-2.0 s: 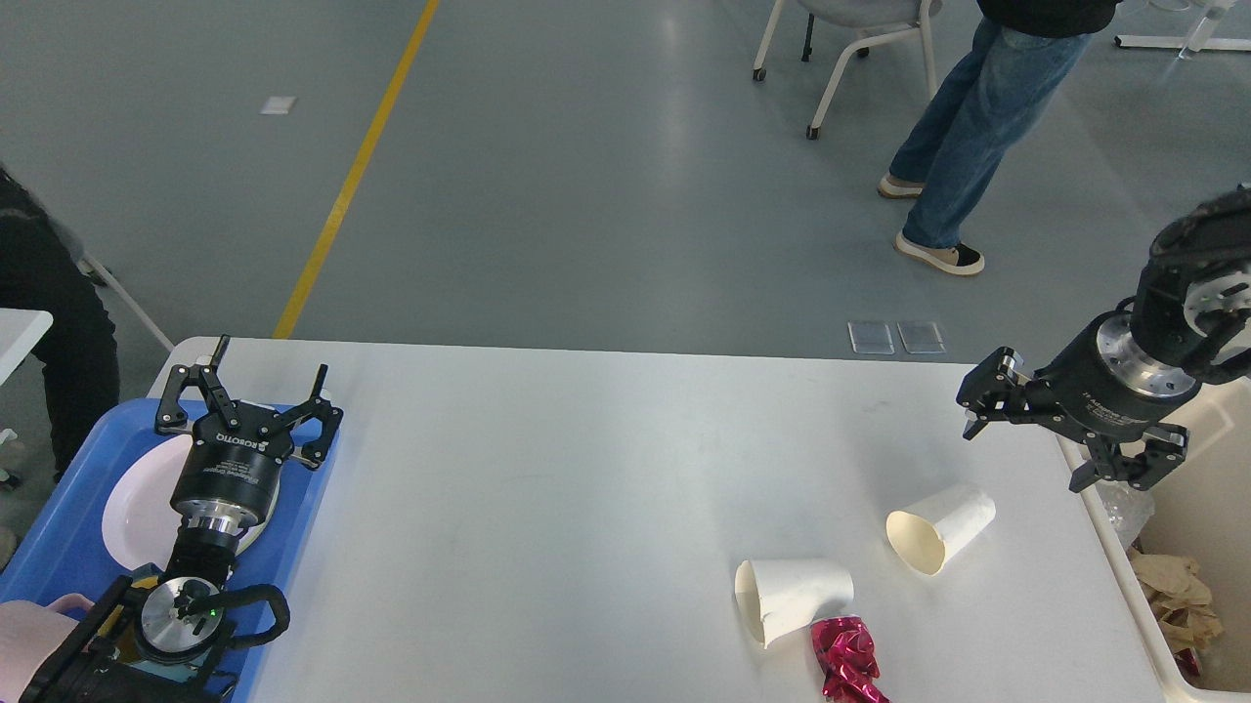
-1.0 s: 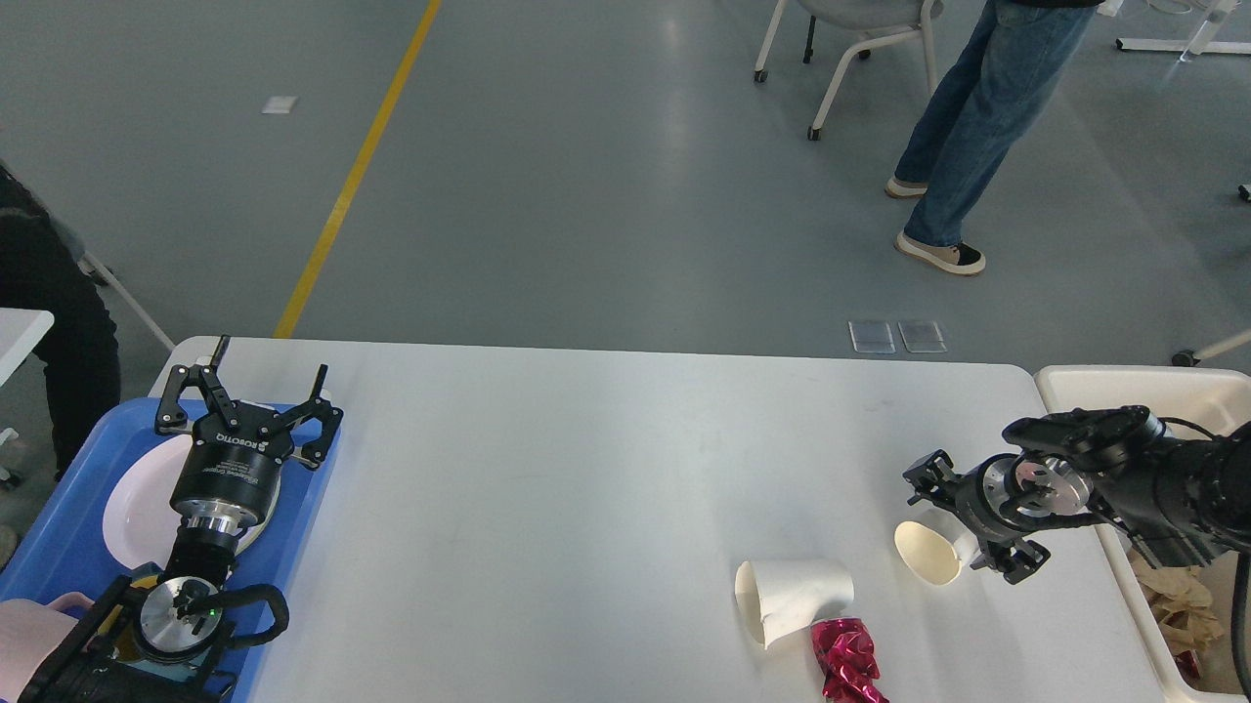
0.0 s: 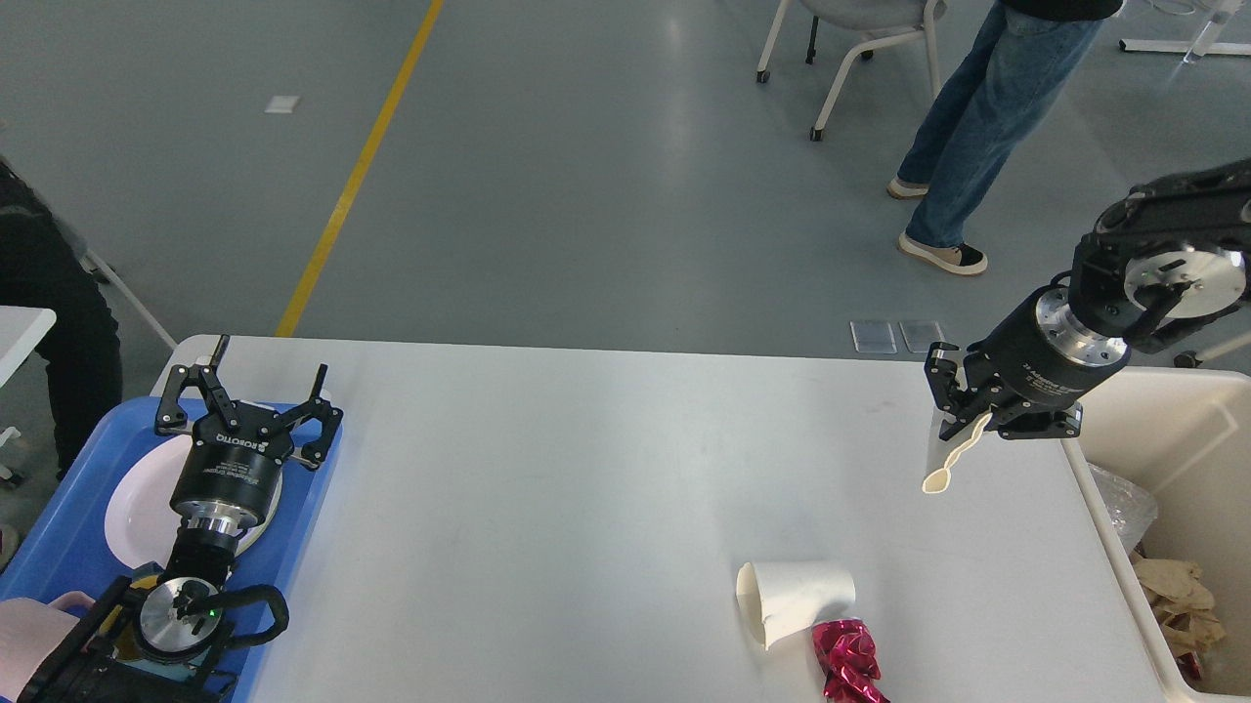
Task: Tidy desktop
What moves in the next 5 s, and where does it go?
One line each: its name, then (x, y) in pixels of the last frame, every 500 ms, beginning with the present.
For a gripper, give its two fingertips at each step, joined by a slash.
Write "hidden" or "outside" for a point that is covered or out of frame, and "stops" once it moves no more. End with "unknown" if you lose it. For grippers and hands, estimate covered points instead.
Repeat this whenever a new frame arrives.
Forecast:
robot's right gripper: (952, 434)/(952, 434) (994, 420)/(994, 420) (1241, 496)/(1241, 496) (1249, 584)/(1249, 584) (1194, 549)/outside (1191, 546)/outside (1089, 463)/(1172, 512) (959, 412)/(1070, 415) (930, 432)/(1047, 435) (891, 444)/(990, 503) (797, 543)/(860, 619)

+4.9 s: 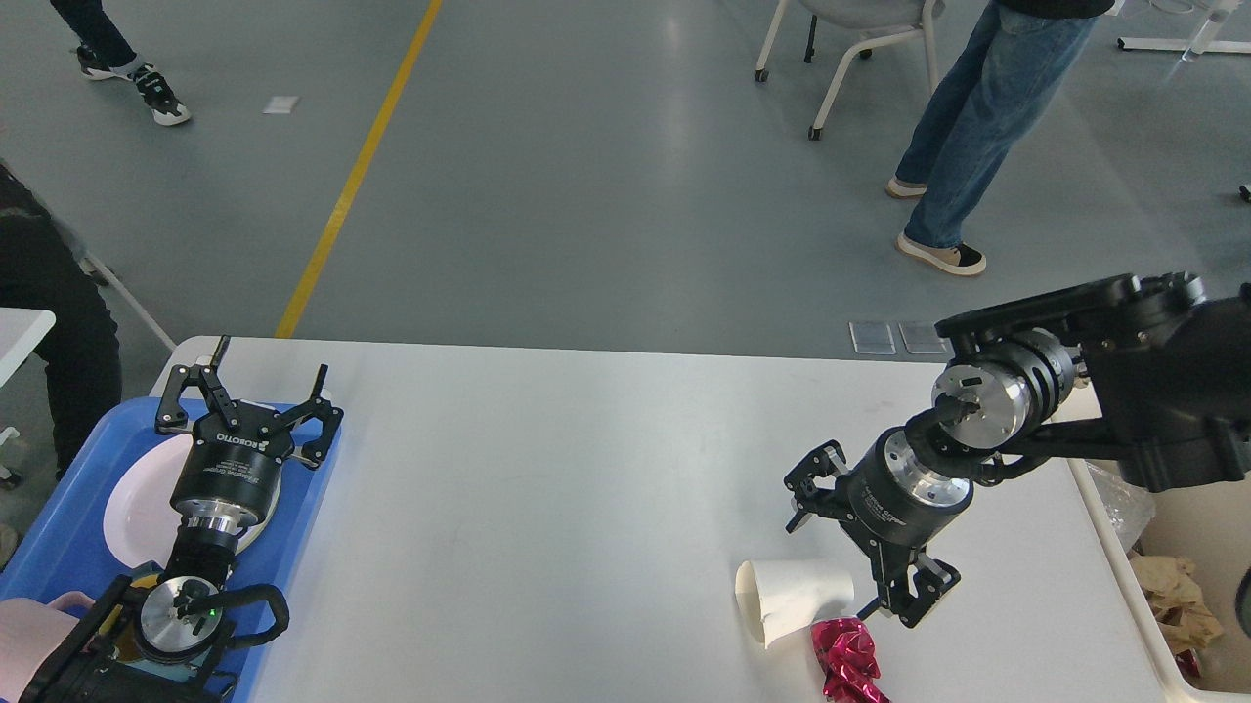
white paper cup: (792, 600) (792, 600) (789, 601) (778, 600) (783, 557) (881, 467) (1065, 445) hidden (1245, 504) (1241, 508) hidden
robot's right gripper: (792, 529)/(859, 606) (761, 537)/(802, 616) (754, 566)/(785, 642) (757, 603)/(757, 603) (761, 549)/(761, 549) (903, 463)/(903, 463) (999, 430)/(999, 430) outside outside (1198, 539)/outside (1190, 548)/outside

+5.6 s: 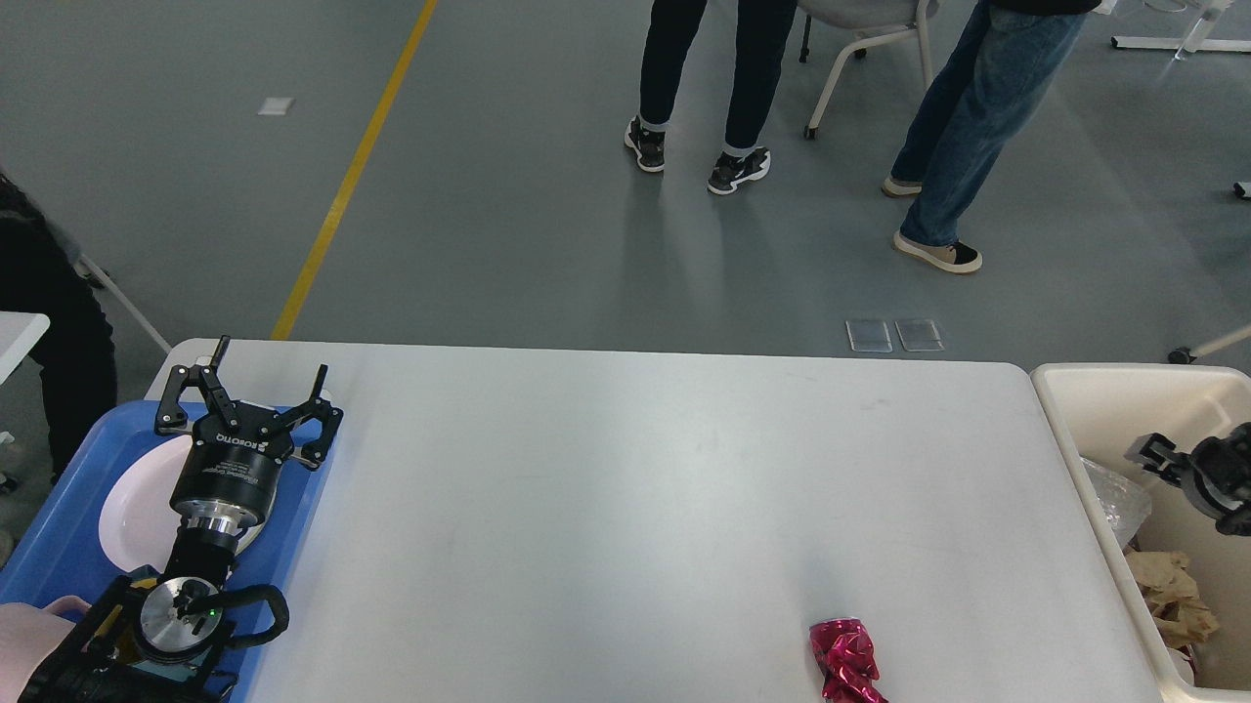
crushed red can: (848, 664) (848, 664) (848, 664) (848, 664) (848, 664) (848, 664) (855, 656) (864, 646) (873, 635) (972, 491) (1117, 438)
robot's right gripper: (1143, 470)/(1230, 517) (958, 408)/(1061, 424) (953, 473)/(1075, 466) (921, 545)/(1023, 551) (851, 666)/(938, 670) (819, 682)/(902, 687) (834, 699)/(865, 701) (852, 696)/(852, 696) (855, 658)/(855, 658) (960, 491)/(960, 491) (1086, 435)/(1086, 435)

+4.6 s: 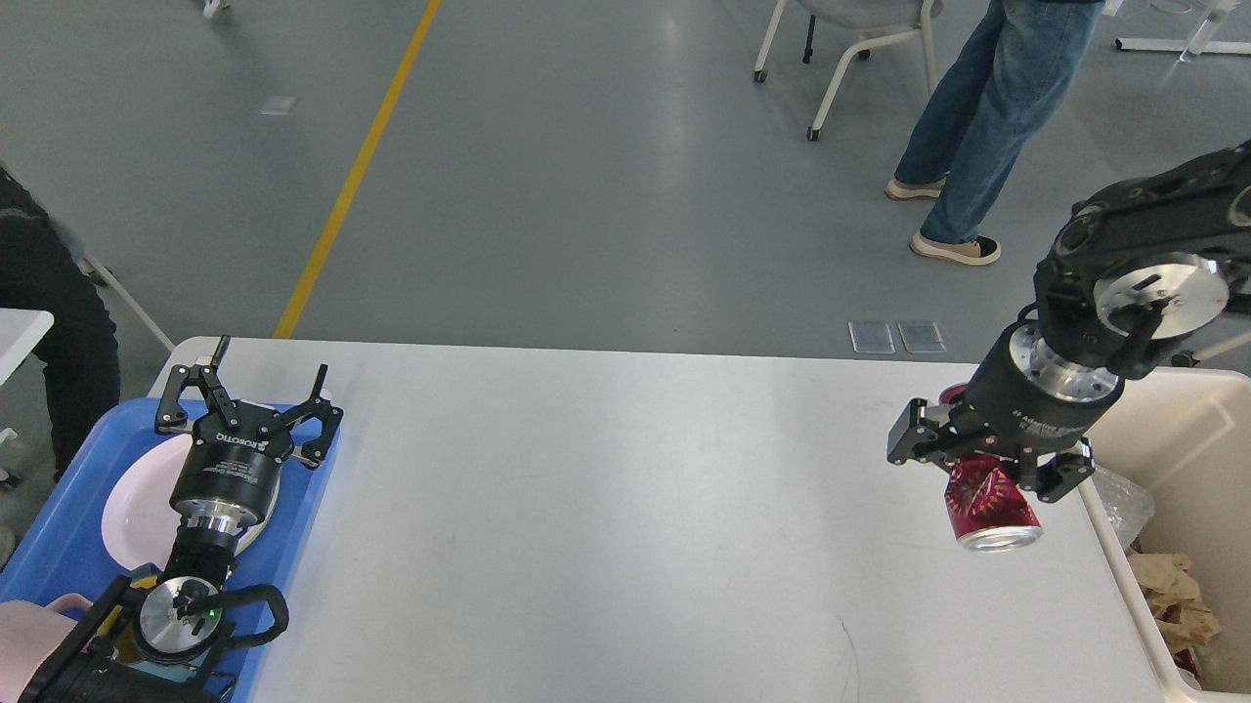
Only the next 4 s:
crushed red can: (983, 475) (1133, 434) (1230, 522) (1216, 554) (1231, 558) (1179, 604) hidden hidden hidden
robot's right gripper: (982, 475)/(982, 475) (1110, 438)/(1110, 438) (1249, 517)/(1249, 517) (1199, 565)/(1199, 565) (1189, 535)/outside (1216, 523)/outside (1182, 450)/(1185, 528) (1117, 265)/(1047, 322) (1055, 327)/(986, 375)

